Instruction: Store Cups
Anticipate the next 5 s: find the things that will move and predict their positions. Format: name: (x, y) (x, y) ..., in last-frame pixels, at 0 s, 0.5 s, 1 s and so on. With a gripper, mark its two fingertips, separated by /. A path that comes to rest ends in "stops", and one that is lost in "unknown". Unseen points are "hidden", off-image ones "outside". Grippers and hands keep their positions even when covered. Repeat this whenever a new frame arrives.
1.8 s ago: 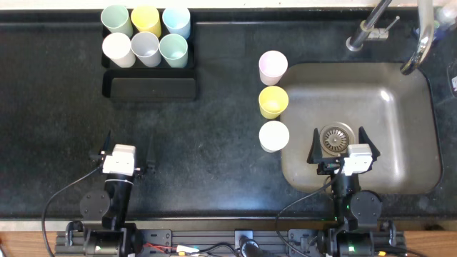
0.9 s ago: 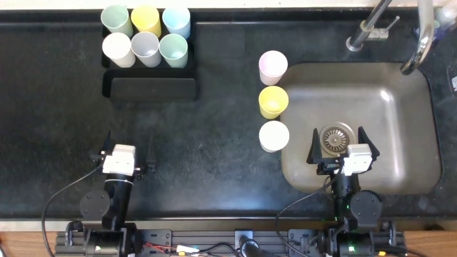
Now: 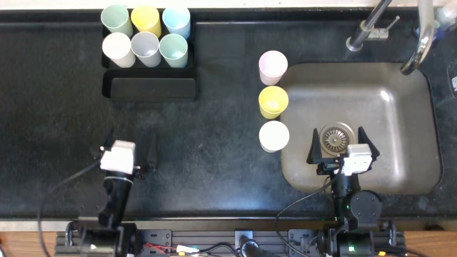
pink cup: (273, 68) (273, 68) (273, 68) (273, 68) (273, 68) (273, 68) (268, 66) (259, 61) (157, 42) (101, 56) (109, 72)
robot's left gripper: (113, 128)/(152, 135) outside/(199, 5) (256, 52)/(291, 59) (231, 57)/(266, 54) (237, 62)/(271, 58) (237, 68)/(270, 65) (239, 66)/(267, 62) (250, 61)/(251, 61) (136, 16)/(136, 16) (93, 84)/(93, 84) (94, 81)/(95, 81)

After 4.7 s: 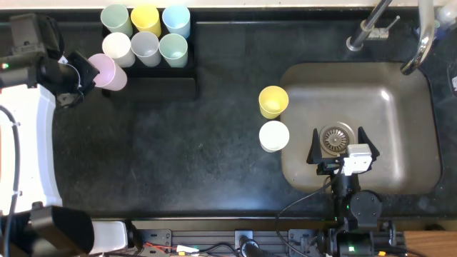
yellow cup: (273, 102) (273, 102) (273, 102) (273, 102) (273, 102) (273, 102) (273, 102) (273, 102) (273, 102) (264, 96) (252, 89)
robot's left gripper: (90, 82)/(91, 82) (96, 80)/(96, 80) (97, 80)/(97, 80) (97, 84)/(97, 84) (99, 84)/(99, 83) (91, 96)/(113, 71) (138, 61)/(171, 42) (238, 100)/(274, 96) (236, 105)/(270, 99) (238, 107)/(268, 101) (249, 99)/(250, 99)

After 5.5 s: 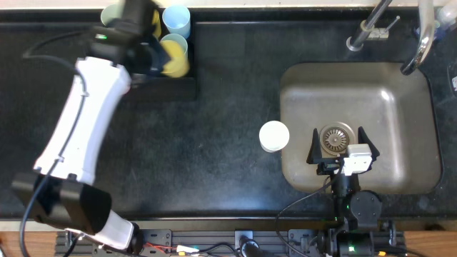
yellow cup: (171, 59) (150, 68) (143, 73) (142, 75) (142, 76) stops
robot's left gripper: (155, 68)/(155, 67) (129, 84)/(129, 83) (130, 81)/(130, 80) (128, 83)/(128, 83) (130, 86)/(130, 85) (119, 98)/(141, 74) (93, 106)/(119, 73) (90, 118)/(126, 108) (101, 126)/(142, 127) (107, 132)/(145, 133) (107, 132)/(145, 133)

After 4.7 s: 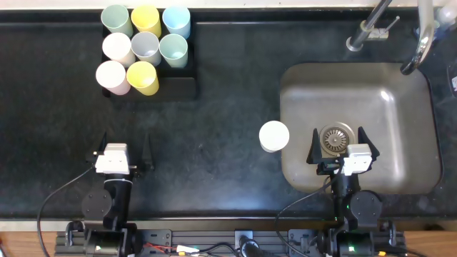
white cup: (274, 136) (274, 136) (274, 136) (274, 136) (274, 136) (274, 136) (274, 136) (274, 136) (269, 119) (250, 91) (197, 72)
robot's right gripper: (319, 131)/(360, 129) (319, 131)/(360, 129) (319, 131)/(360, 129) (322, 151)/(365, 147) (293, 141)/(327, 124) (283, 137)/(312, 118) (279, 133)/(308, 115) (282, 131)/(309, 114) (294, 123)/(295, 122) (272, 78)/(272, 78) (209, 69)/(209, 69)

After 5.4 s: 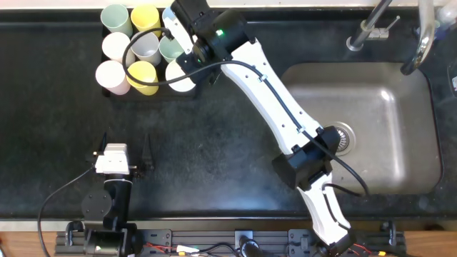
robot's right gripper: (198, 66)/(198, 66) (195, 68)/(195, 68) (195, 72)/(195, 72) (197, 75)/(197, 75) (189, 82)/(206, 66) (195, 57)/(224, 35) (320, 27)/(371, 21) (328, 103)/(372, 107) (328, 128)/(368, 133) (333, 129)/(372, 136) (332, 126)/(370, 134)

